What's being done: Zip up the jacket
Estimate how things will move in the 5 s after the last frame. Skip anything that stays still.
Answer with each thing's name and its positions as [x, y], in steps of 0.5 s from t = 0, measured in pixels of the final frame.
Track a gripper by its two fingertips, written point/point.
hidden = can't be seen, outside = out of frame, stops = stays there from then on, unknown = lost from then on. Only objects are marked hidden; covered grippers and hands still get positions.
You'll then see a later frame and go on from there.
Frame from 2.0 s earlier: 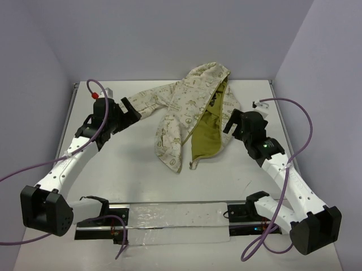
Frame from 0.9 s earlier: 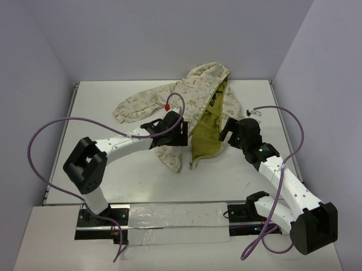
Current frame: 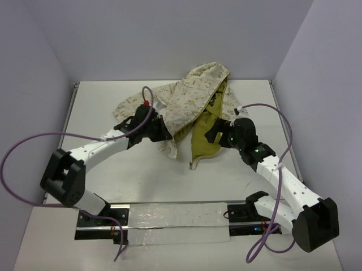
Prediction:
robot's left gripper: [173, 138]/[173, 138] [181, 134]/[181, 134] [181, 133]/[181, 133] [180, 135]/[180, 135] [162, 134]/[173, 129] [162, 141]/[168, 140] [167, 142]/[172, 142] [170, 141]/[174, 141] [175, 142]/[178, 143] stops
robot's right gripper: [206, 134]/[222, 138] [186, 142]/[195, 145] [183, 145]/[188, 146] [183, 147]/[183, 147] [181, 143]/[181, 143] [179, 140]/[179, 140] [178, 141]/[178, 141] [177, 138]/[177, 138] stops

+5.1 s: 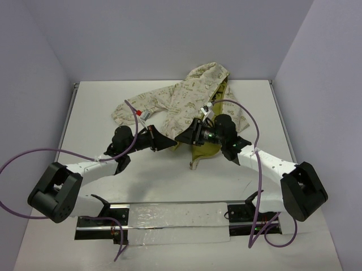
robot's left gripper: [177, 142]/[177, 142] [174, 140]/[174, 140] [168, 131]/[168, 131] [168, 134]/[168, 134] [170, 135]/[170, 135] [161, 131]/[161, 131] [162, 144]/[162, 144] stops
robot's right gripper: [175, 138]/[179, 139] [193, 136]/[205, 137] [208, 161]/[222, 168] [206, 152]/[211, 156] [213, 151]/[213, 151] [203, 114]/[203, 114] [173, 114]/[186, 114] [176, 128]/[188, 128] [178, 136]/[190, 136] [181, 116]/[193, 118] [176, 121]/[188, 124]

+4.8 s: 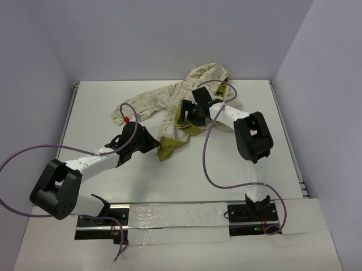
cream patterned jacket with olive lining: [186, 106] [186, 106] [186, 106] [186, 106] [186, 106] [186, 106] [185, 106] [186, 103] [183, 110] [180, 105] [176, 102]
robot's left gripper: [160, 143]/[160, 143] [160, 142]/[160, 142] [160, 142]/[160, 142] [159, 143]/[159, 143] [159, 143]/[159, 143] [159, 143]/[159, 143] [157, 138]/[157, 138] [144, 97]/[144, 97] [88, 19]/[88, 19] [111, 44]/[111, 44] [96, 42]/[96, 42]
robot's right gripper: [179, 122]/[192, 125] [176, 123]/[184, 125] [173, 123]/[182, 125] [171, 124]/[184, 128] [174, 127]/[180, 129] [180, 123]/[180, 123] [221, 137]/[221, 137] [258, 111]/[258, 111] [295, 72]/[296, 72] [271, 61]/[272, 61] [282, 79]/[282, 80]

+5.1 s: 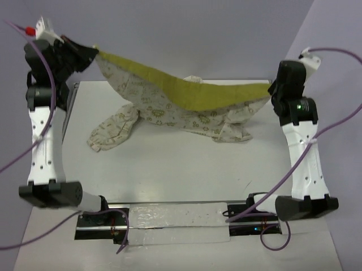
cream patterned jacket with olive lining: [175, 102] [175, 113] [175, 120] [175, 121] [175, 121] [175, 121] [175, 121] [175, 121] [174, 121] stops
robot's left gripper: [96, 49]/[96, 49] [110, 128]/[110, 128] [144, 134]/[144, 134] [145, 131]/[145, 131] [144, 132]/[144, 132] [143, 132]/[143, 132] [142, 131]/[142, 131] [145, 135]/[145, 135] [153, 137]/[153, 137] [166, 135]/[166, 135] [170, 142]/[170, 142]
robot's right gripper: [280, 86]/[281, 86] [261, 133]/[261, 133] [181, 146]/[192, 141] [191, 138]/[198, 136] [176, 150]/[184, 151] [173, 150]/[182, 152] [175, 150]/[178, 151] [180, 151]/[180, 151] [183, 148]/[183, 148] [190, 152]/[190, 152] [187, 150]/[187, 150]

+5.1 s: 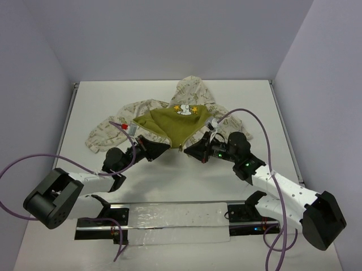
robot's right gripper: [184, 150]/[184, 150] [180, 152]/[180, 152] [179, 153]/[179, 153] [178, 153]/[178, 153] stops

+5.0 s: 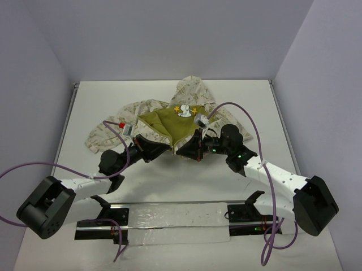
robot's left gripper: [169, 145]/[169, 145] [170, 146]/[170, 146] [169, 146]/[169, 146] [169, 146]/[169, 146] [170, 147]/[170, 147] [169, 149]/[169, 149] [168, 153]/[168, 153] [166, 155]/[166, 155] [165, 160]/[165, 160] [164, 171]/[164, 171] [163, 173]/[163, 173]
robot's right gripper: [176, 152]/[176, 152] [176, 150]/[176, 150] [176, 149]/[176, 149] [175, 149]/[175, 149] [176, 148]/[176, 148] [175, 145]/[175, 145] [174, 147]/[174, 147] [173, 149]/[173, 149] [180, 152]/[187, 146] [175, 172]/[180, 161] [168, 181]/[173, 169]

